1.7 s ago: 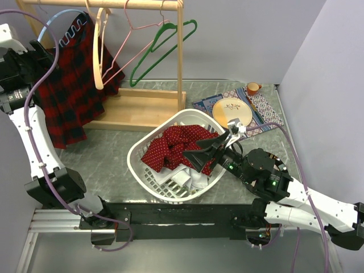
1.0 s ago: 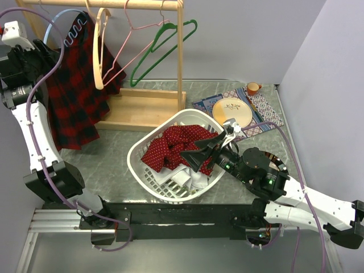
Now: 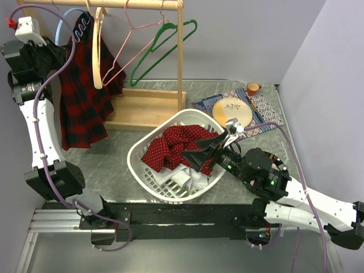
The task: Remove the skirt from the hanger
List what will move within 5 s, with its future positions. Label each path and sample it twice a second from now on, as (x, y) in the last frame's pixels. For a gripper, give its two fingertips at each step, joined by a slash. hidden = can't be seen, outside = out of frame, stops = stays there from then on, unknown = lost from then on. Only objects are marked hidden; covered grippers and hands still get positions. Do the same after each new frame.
red plaid skirt: (86, 83) (91, 83) (88, 98) (85, 115) (93, 137) (101, 159) (109, 179) (112, 174) (119, 174) (119, 178) (131, 183)
light blue hanger: (68, 36) (70, 34) (64, 46) (58, 61) (72, 73) (87, 86) (101, 96) (116, 93) (121, 93) (127, 111) (133, 140)
wooden hanger: (98, 44) (101, 45) (100, 44) (98, 43) (100, 42) (101, 42) (102, 42) (105, 41) (104, 42) stops
robot's left gripper: (63, 49)/(66, 49) (65, 46)/(69, 46) (62, 45)/(65, 45) (55, 73)/(59, 73) (58, 104)/(62, 103) (65, 120)/(70, 120) (84, 128)/(88, 129) (95, 122)/(98, 125) (97, 119)/(100, 121) (98, 116)/(102, 117) (93, 108)/(93, 108)
robot's right gripper: (182, 151)/(195, 141) (184, 151)/(196, 141) (186, 151)/(198, 140) (187, 154)/(199, 144) (178, 150)/(192, 140) (170, 129)/(186, 114) (155, 135)/(168, 111) (112, 166)/(118, 142) (130, 157)/(131, 157) (132, 160)/(132, 159) (141, 167)/(142, 167)

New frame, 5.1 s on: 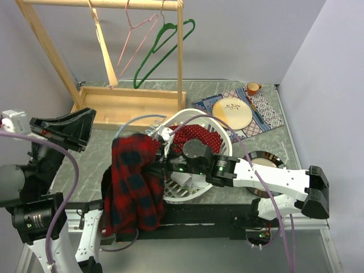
red plaid skirt: (134, 184) (148, 196) (148, 196) (148, 196) (148, 195) (143, 191) (136, 192) (136, 198) (138, 202) (138, 201) (166, 183)
light blue hanger: (134, 145) (139, 152) (139, 152) (139, 152) (139, 152) (120, 131) (99, 112) (81, 108) (62, 122) (41, 127) (47, 131)
wooden hanger: (102, 44) (101, 44) (97, 42) (95, 40) (96, 38) (96, 37) (96, 37) stops
pink wire hanger: (133, 46) (136, 47) (135, 47) (134, 46) (137, 47) (134, 49) (132, 45) (145, 49) (165, 43) (152, 52) (165, 43)
robot's left gripper: (89, 107)/(94, 108) (84, 125)/(96, 113) (96, 148)/(101, 132) (112, 157)/(112, 145) (112, 146)/(112, 146) (89, 125)/(89, 125) (52, 107)/(52, 107) (34, 100)/(34, 100) (13, 113)/(13, 113) outside outside
robot's right gripper: (144, 168)/(144, 167) (159, 173)/(160, 172) (161, 173)/(162, 172) (161, 173)/(161, 173) (159, 173)/(159, 173) (152, 173)/(152, 172) (144, 172)/(144, 171) (142, 187)/(142, 186) (143, 186)/(143, 186) (144, 181)/(144, 180) (174, 158)/(174, 157)

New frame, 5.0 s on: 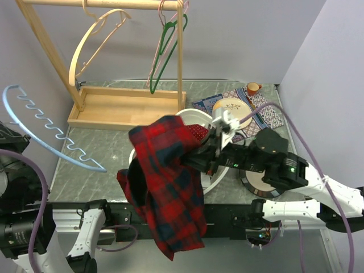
red plaid skirt: (167, 183) (175, 106) (178, 149) (170, 151) (167, 155) (174, 162) (175, 162) (175, 163) stops
light blue hanger: (47, 131) (64, 133) (82, 138) (85, 137) (86, 137) (85, 136) (86, 136) (95, 139) (108, 143) (117, 149) (118, 156)
robot's left gripper: outside (23, 113)/(23, 113) (55, 111)/(55, 111) (56, 112)/(56, 112) (59, 111)/(59, 111) (58, 105)/(58, 105) (60, 106)/(60, 106) (76, 106)/(76, 106) (91, 109)/(91, 109) (105, 116)/(105, 116) (112, 124)/(112, 124)
robot's right gripper: (176, 156)/(176, 155) (189, 91)/(189, 91) (171, 149)/(172, 149) (153, 144)/(154, 144) (182, 141)/(183, 141) (188, 155)/(198, 157) (191, 144)/(201, 143) (171, 163)/(177, 161) (172, 151)/(186, 146) (165, 130)/(178, 108) (138, 139)/(144, 114)

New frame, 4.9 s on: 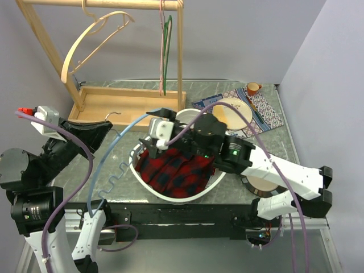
light blue hanger: (119, 155) (108, 162) (121, 142) (138, 132) (140, 131) (117, 126) (103, 99) (102, 70) (106, 45) (113, 39) (118, 41)
robot's left gripper: (111, 122)/(111, 122) (111, 127)/(112, 127) (92, 124)/(113, 140) (108, 126)/(120, 138) (121, 133)/(122, 134) (98, 129)/(99, 129) (84, 107)/(85, 107) (85, 76)/(87, 76) (86, 49)/(88, 50) (100, 46)/(102, 46) (94, 50)/(113, 54)
robot's right gripper: (140, 138)/(146, 113) (128, 133)/(128, 132) (136, 115)/(136, 114) (165, 109)/(165, 107) (169, 109)/(170, 108) (178, 118)/(195, 88) (196, 113)/(219, 88) (188, 128)/(205, 110) (184, 130)/(199, 114) (185, 130)/(201, 113) (187, 125)/(204, 113)

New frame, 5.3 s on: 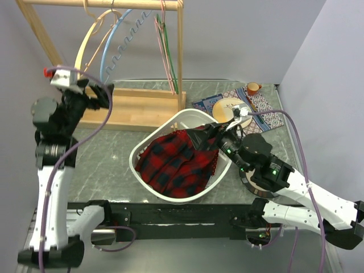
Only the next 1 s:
robot's left gripper: (89, 80)/(113, 84) (117, 129)/(133, 135) (119, 130)/(133, 137)
robot's right gripper: (187, 129)/(205, 124) (192, 135)/(212, 135) (201, 135)/(219, 134)

